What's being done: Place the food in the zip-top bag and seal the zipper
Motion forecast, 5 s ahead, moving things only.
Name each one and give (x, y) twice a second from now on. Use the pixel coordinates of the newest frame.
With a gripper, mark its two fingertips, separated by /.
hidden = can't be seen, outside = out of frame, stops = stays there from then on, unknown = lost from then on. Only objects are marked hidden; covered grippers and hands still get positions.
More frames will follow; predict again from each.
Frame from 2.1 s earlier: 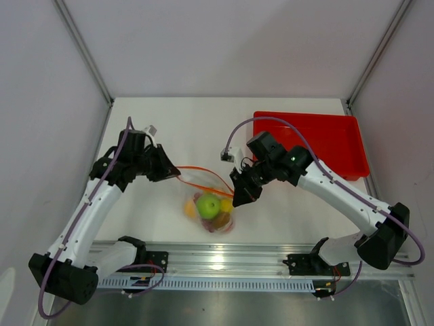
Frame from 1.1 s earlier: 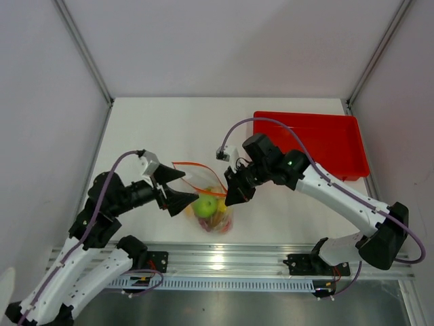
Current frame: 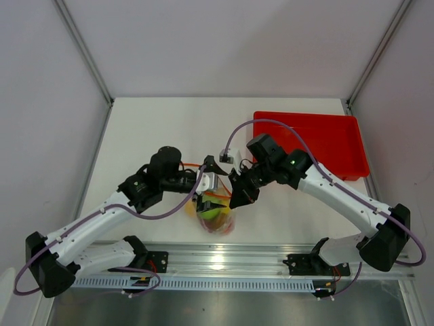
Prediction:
yellow lemon: (224, 207) (224, 207) (224, 205) (225, 203) (225, 199) (223, 194) stops
brown kiwi: (220, 220) (220, 219) (219, 218) (220, 216) (222, 213) (223, 208) stops
bunch of red grapes: (208, 219) (208, 218) (208, 217) (207, 216) (207, 213) (206, 210) stops
orange-pink peach: (224, 225) (224, 225) (224, 223) (225, 221) (226, 217) (226, 211) (225, 209) (224, 208) stops
robot's left gripper: (228, 176)/(227, 205) (229, 182)/(227, 202) (223, 186)/(224, 194) (222, 192)/(223, 194) (220, 190)/(220, 190) (217, 185)/(217, 185) (217, 185)/(217, 185) (213, 175)/(223, 191) (225, 178)/(231, 195) (224, 188)/(224, 188) (223, 187)/(223, 188)
robot's right gripper: (230, 206)/(230, 205) (231, 205)/(231, 204) (231, 201)/(231, 201) (231, 198)/(231, 198) (229, 194)/(243, 177) (233, 188)/(243, 177) (229, 186)/(232, 180) (231, 183)/(231, 183) (230, 187)/(230, 186) (230, 190)/(232, 184) (230, 185)/(230, 185)

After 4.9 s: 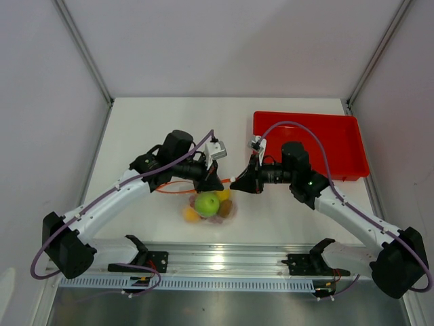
clear zip-top bag with orange zipper: (203, 200) (203, 200) (203, 199) (203, 200) (203, 200) (203, 201) (202, 203) (200, 204) (199, 204) (199, 203) (193, 204)
yellow lemon: (223, 195) (222, 195) (222, 195) (222, 196) (222, 196) (223, 197) (222, 197) (220, 196) (220, 197) (220, 196) (213, 194)
robot's left gripper: (223, 188)/(223, 188) (226, 177)/(228, 188) (231, 177)/(233, 185) (233, 172)/(235, 180) (234, 178)/(235, 183) (234, 182)/(234, 182) (229, 184)/(229, 184) (226, 186)/(226, 186) (226, 184)/(226, 184) (223, 180)/(223, 180) (216, 183)/(216, 183)
robot's right gripper: (230, 186)/(230, 185) (229, 185)/(229, 185) (229, 187)/(229, 187) (229, 188)/(229, 188) (229, 188)/(229, 188) (230, 188)/(230, 188) (230, 187)/(230, 187) (226, 194)/(227, 189) (222, 191)/(222, 190) (223, 186)/(223, 186) (221, 185)/(223, 181)

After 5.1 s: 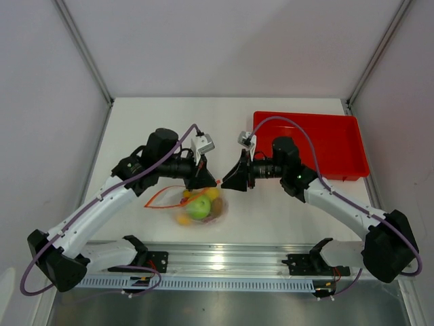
clear zip-top bag with orange zipper: (192, 204) (192, 205) (191, 206) (192, 205) (193, 206) (192, 208) (192, 208) (191, 207) (190, 206) (189, 206) (186, 213)
green apple: (199, 206) (198, 208) (197, 209) (199, 206) (200, 209) (200, 211) (199, 211) (199, 209) (198, 207) (197, 207) (194, 215)
orange fruit: (184, 217) (184, 217) (182, 218) (185, 217) (185, 217) (185, 217) (185, 217) (184, 217) (183, 217) (182, 218) (179, 228)
yellow lemon: (212, 194) (212, 197) (212, 200) (213, 197) (214, 199) (214, 202) (213, 203) (212, 200) (211, 197) (208, 194) (205, 203)
bunch of red grapes: (197, 211) (197, 212) (196, 213) (198, 211) (197, 211) (197, 212) (197, 212) (196, 211) (195, 210) (193, 210) (190, 219)
orange-pink peach: (214, 206) (213, 208) (212, 210) (214, 208) (215, 209) (215, 210) (215, 210) (214, 208) (213, 207) (212, 205) (209, 215)
robot's left gripper: (216, 183)/(216, 183) (218, 186)/(218, 186) (217, 185)/(217, 185) (214, 183)/(214, 183) (213, 186)/(213, 186) (213, 188)/(213, 188) (212, 188)/(212, 188) (209, 185)/(210, 185) (207, 185)/(207, 186) (199, 189)/(199, 189) (195, 197)/(195, 197)
robot's right gripper: (221, 186)/(222, 180) (215, 195)/(215, 188) (210, 196)/(210, 196) (213, 186)/(213, 186) (214, 190)/(215, 183) (212, 190)/(212, 188) (211, 192)/(211, 192) (209, 187)/(209, 187) (209, 184)/(209, 184) (213, 180)/(213, 180) (218, 187)/(218, 184)

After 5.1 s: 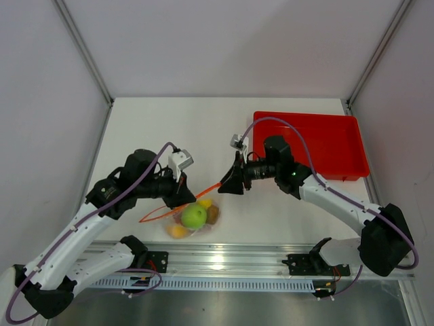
clear zip-top bag with orange zipper: (186, 214) (187, 217) (187, 218) (186, 219) (186, 218) (186, 218) (194, 214) (207, 208) (213, 204) (212, 205) (205, 207)
green apple: (194, 216) (195, 219) (195, 219) (195, 219) (195, 219) (195, 218) (201, 214) (213, 208) (217, 205) (215, 206) (209, 210)
orange fruit: (178, 230) (178, 230) (178, 230) (178, 231) (178, 231) (178, 230) (183, 230) (193, 221) (196, 215) (196, 214) (191, 216)
yellow lemon: (205, 204) (205, 206) (206, 206) (206, 207) (206, 207) (206, 206) (210, 203) (222, 198) (228, 196) (227, 198) (220, 203)
brown kiwi: (212, 215) (212, 216) (212, 216) (213, 217) (213, 216) (212, 215) (219, 212) (230, 208) (234, 207) (232, 209) (226, 212)
bunch of red grapes: (189, 220) (190, 221) (190, 222) (191, 222) (190, 222) (190, 222) (196, 219) (206, 212) (209, 208) (208, 208) (204, 211)
orange-pink peach: (209, 216) (210, 217) (210, 217) (210, 218) (210, 218) (210, 217) (216, 215) (226, 210) (230, 209) (229, 210) (224, 213)
robot's left gripper: (195, 198)/(195, 198) (196, 201)/(196, 201) (195, 201)/(196, 202) (195, 202)/(196, 203) (196, 202)/(196, 202) (195, 201)/(195, 201) (193, 198)/(193, 199) (191, 196)/(191, 196) (183, 190)/(183, 190) (174, 189)/(177, 191) (157, 181)/(178, 195)
robot's right gripper: (218, 190)/(219, 184) (203, 189)/(204, 176) (201, 200)/(200, 191) (199, 195)/(200, 183) (196, 206)/(195, 197) (196, 202)/(196, 202) (209, 191)/(209, 191) (225, 185)/(225, 185) (235, 186)/(235, 186) (233, 189)/(233, 189) (218, 199)/(218, 199)

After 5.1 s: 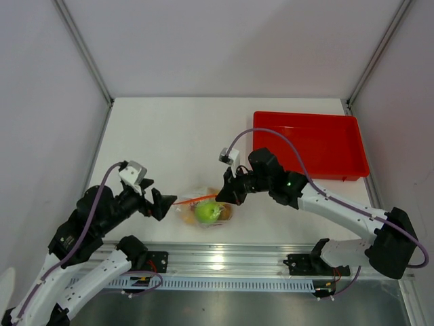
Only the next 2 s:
clear zip-top bag with orange zipper: (203, 207) (191, 197) (187, 174) (191, 161) (191, 161)
green apple: (207, 211) (191, 198) (188, 171) (192, 153) (191, 152)
orange fruit: (190, 216) (176, 207) (173, 190) (179, 178) (179, 177)
yellow lemon: (218, 204) (208, 198) (201, 177) (202, 163) (202, 162)
brown kiwi: (224, 213) (206, 210) (203, 182) (210, 161) (211, 161)
bunch of red grapes: (203, 212) (190, 209) (188, 190) (193, 171) (194, 170)
orange-pink peach: (222, 214) (210, 216) (207, 197) (213, 179) (213, 179)
robot's left gripper: (154, 181)/(176, 194) (138, 176)/(161, 189) (142, 178)/(164, 192) (148, 180)/(169, 193) (152, 181)/(175, 187)
robot's right gripper: (216, 199)/(216, 199) (194, 186)/(194, 186) (202, 149)/(202, 149) (203, 144)/(206, 143) (201, 133)/(219, 125)

